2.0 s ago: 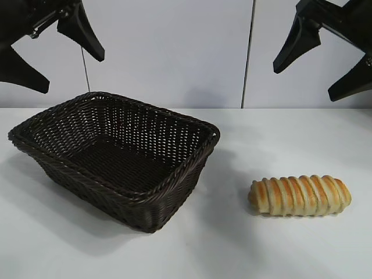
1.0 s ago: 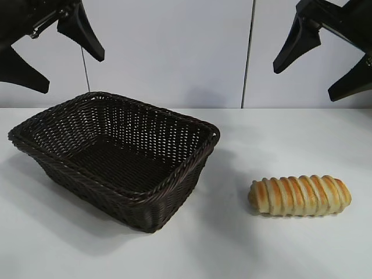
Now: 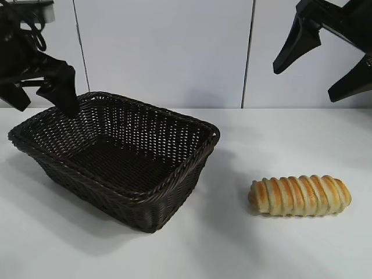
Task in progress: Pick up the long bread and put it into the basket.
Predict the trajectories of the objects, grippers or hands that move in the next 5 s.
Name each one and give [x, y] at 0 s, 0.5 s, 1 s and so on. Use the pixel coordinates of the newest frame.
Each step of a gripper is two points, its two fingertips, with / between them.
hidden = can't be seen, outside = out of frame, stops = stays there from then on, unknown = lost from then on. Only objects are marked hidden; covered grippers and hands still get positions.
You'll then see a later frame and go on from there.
dark wicker basket: [116, 158] [116, 158] [116, 158] [118, 156] [124, 146] [127, 126] [147, 95] [145, 117] [153, 130] [162, 133] [166, 136]
left gripper: [24, 109]/[74, 116] [26, 113]/[69, 126] [24, 128]/[67, 135] [38, 132]/[60, 137] [45, 132]/[55, 133] [49, 101]/[58, 100] [60, 77]/[69, 74] [60, 107]/[70, 104] [69, 131]/[80, 127] [78, 136]/[90, 133] [78, 139]/[100, 133]

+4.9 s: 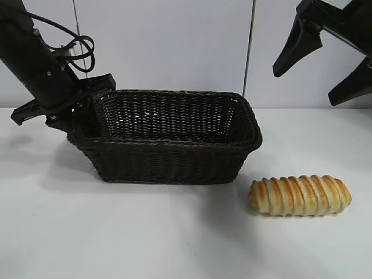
left gripper: [83, 141]/[96, 137] [65, 132]/[111, 119] [30, 95]/[86, 87] [9, 70]/[66, 67] outside outside outside outside outside outside outside

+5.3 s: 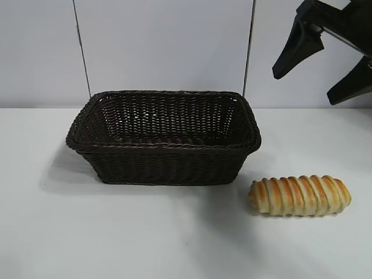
long ridged bread: [300, 196] [300, 196] [300, 196] [300, 196] [300, 196] [300, 196] [300, 196] [300, 196] [300, 196] [310, 193] [320, 158]
right gripper: [274, 77]/[330, 102] [274, 67]/[328, 92] [311, 5]/[362, 19] [354, 14]/[361, 29] [361, 50]/[357, 62] [347, 106]/[341, 119] [326, 161]/[319, 174] [315, 177]/[308, 192] [307, 189]/[301, 206] [315, 184]/[311, 197] [326, 149]/[322, 161]

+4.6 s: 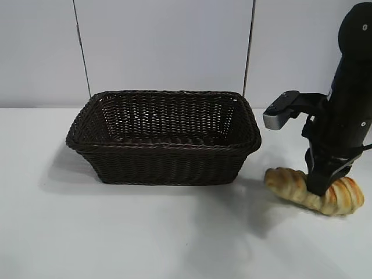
long ridged bread: [314, 191] [322, 145] [307, 102] [233, 90] [170, 122] [171, 134] [171, 144] stops
right gripper: [319, 181]/[315, 194] [329, 137]/[325, 148] [314, 96]/[310, 106] [239, 84]/[235, 94] [179, 108]/[169, 119] [187, 92]/[161, 112] [218, 68]/[177, 90] [301, 40]/[259, 52] [371, 47]/[349, 54] outside outside

